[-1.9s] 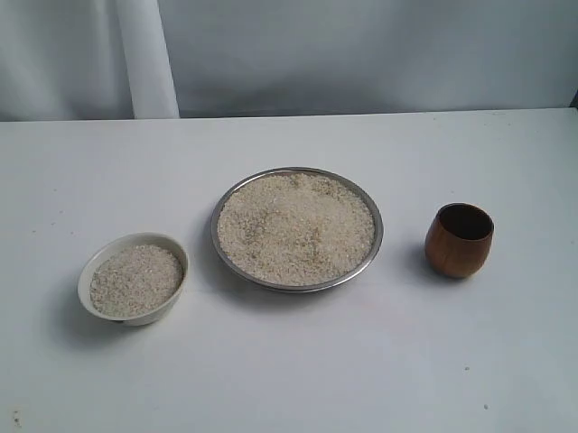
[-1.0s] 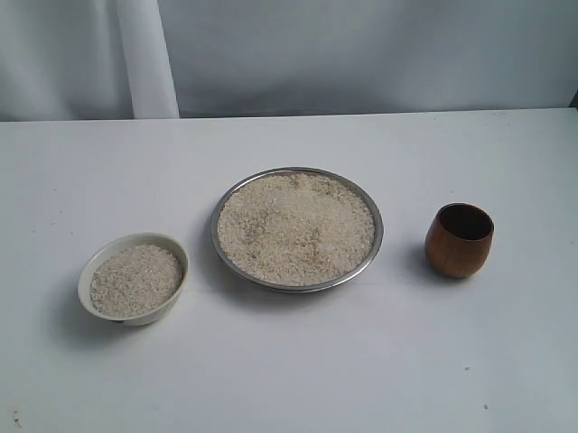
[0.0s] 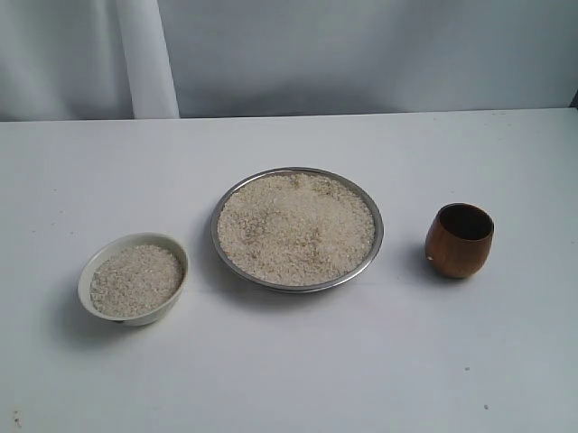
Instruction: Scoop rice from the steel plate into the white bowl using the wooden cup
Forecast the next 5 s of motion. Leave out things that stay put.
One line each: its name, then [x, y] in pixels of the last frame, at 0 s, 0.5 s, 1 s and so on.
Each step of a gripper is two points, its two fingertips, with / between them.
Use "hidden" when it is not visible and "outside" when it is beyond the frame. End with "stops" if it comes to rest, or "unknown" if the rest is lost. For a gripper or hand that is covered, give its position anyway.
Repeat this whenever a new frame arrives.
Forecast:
robot's right gripper: outside outside outside [545, 77]/[545, 77] [532, 100]/[532, 100] [452, 176]/[524, 146] [427, 210]/[496, 168] [427, 243]/[494, 213] [425, 241]/[491, 213] [415, 237]/[477, 209] [410, 237]/[463, 211]

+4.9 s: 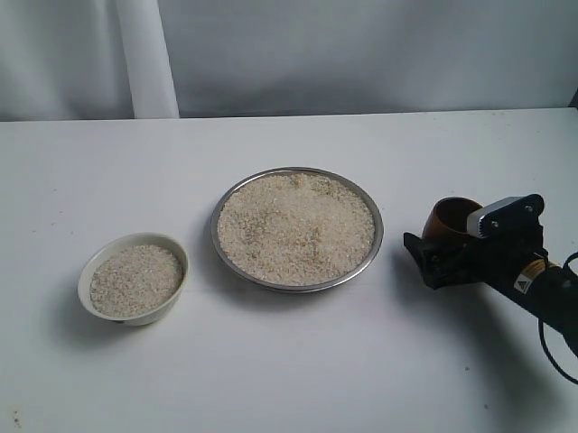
wooden cup: [454, 234] [454, 232] [461, 190] [411, 86] [370, 113] [348, 189] [335, 212] [323, 227] [313, 227] [303, 226] [299, 224]
steel plate of rice: [297, 229] [297, 229] [297, 229] [297, 229] [297, 229] [297, 229] [297, 229] [297, 229] [293, 226] [284, 223] [291, 218]
robot's right gripper: [409, 236]/[469, 208] [414, 234]/[458, 213] [418, 199]/[464, 175] [383, 99]/[434, 46] [372, 123]/[382, 54] [383, 189]/[368, 133] [384, 210]/[364, 158] [362, 227]/[335, 180] [344, 236]/[323, 187] [323, 244]/[312, 192] [311, 245]/[313, 193]

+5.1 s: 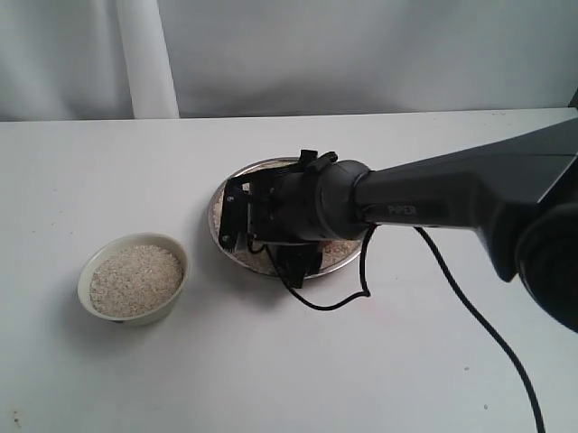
wooden cup: [299, 224] [296, 224] [292, 223] [289, 219] [260, 174] [242, 169] [198, 152] [184, 185] [171, 205] [162, 209] [168, 206]
robot's right gripper: [308, 246]/[312, 194] [290, 244]/[309, 195] [282, 237]/[311, 194] [278, 238]/[314, 201] [235, 192]/[276, 154] [217, 182]/[255, 138] [169, 163]/[204, 107] [172, 192]/[192, 131] [169, 219]/[165, 158] [171, 220]/[145, 163] [181, 216]/[147, 164]

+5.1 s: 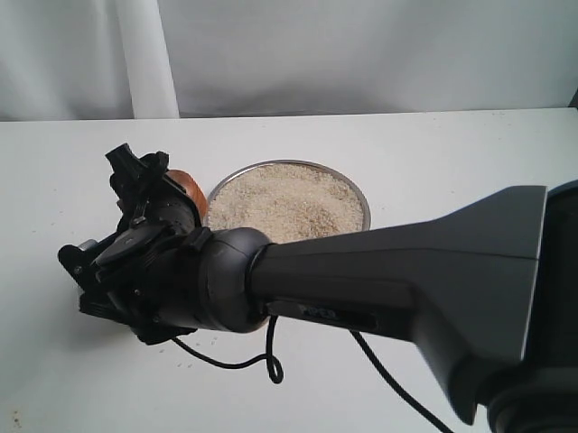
wooden cup: [169, 206] [168, 200] [160, 197] [150, 191] [148, 185] [168, 176] [248, 136] [336, 143] [355, 149] [358, 172] [326, 199]
robot's right gripper: [184, 215]/[147, 163] [185, 206]/[142, 158] [176, 200]/[126, 156] [168, 181]/[107, 146] [163, 179]/[100, 148] [172, 191]/[137, 135] [236, 152]/[243, 86] [336, 171]/[348, 115] [355, 179]/[362, 126] [368, 196]/[366, 149] [343, 223]/[329, 178]

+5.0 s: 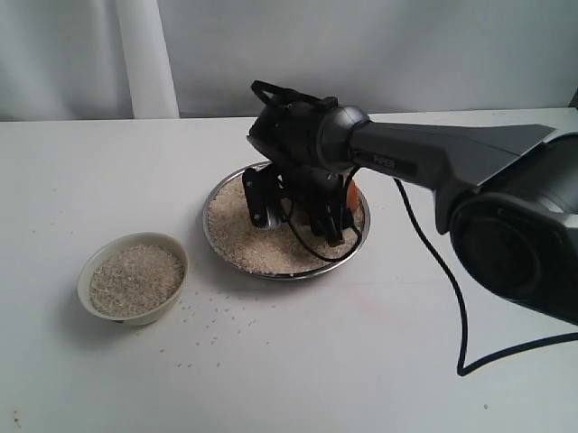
wooden cup: [326, 199] [301, 199] [286, 202] [281, 205] [272, 203] [263, 194] [232, 134] [177, 156] [163, 193] [161, 221] [159, 217]
steel plate of rice: [286, 219] [286, 219] [276, 221] [273, 222] [269, 223] stops
robot's right gripper: [343, 223]/[329, 178] [313, 229]/[303, 183] [288, 236]/[285, 189] [278, 240]/[285, 196] [261, 239]/[279, 199] [244, 235]/[264, 197] [221, 166]/[243, 126] [156, 192]/[166, 129] [166, 223]/[161, 161] [179, 229]/[154, 174] [183, 228]/[152, 175]

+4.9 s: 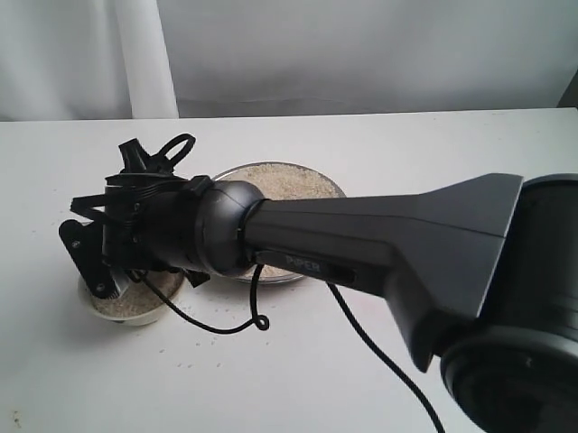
wooden cup: [161, 219] [156, 211] [160, 208] [142, 200] [146, 196] [166, 168] [290, 139] [301, 156] [307, 172] [292, 184] [277, 197]
robot's right gripper: [186, 229]/[158, 175] [180, 221]/[142, 171] [184, 223]/[138, 177] [172, 201]/[111, 165] [177, 196]/[115, 163] [177, 181]/[149, 115] [314, 163]/[312, 105] [346, 189]/[335, 141] [328, 181]/[308, 137] [310, 188]/[283, 148] [289, 213]/[266, 171]

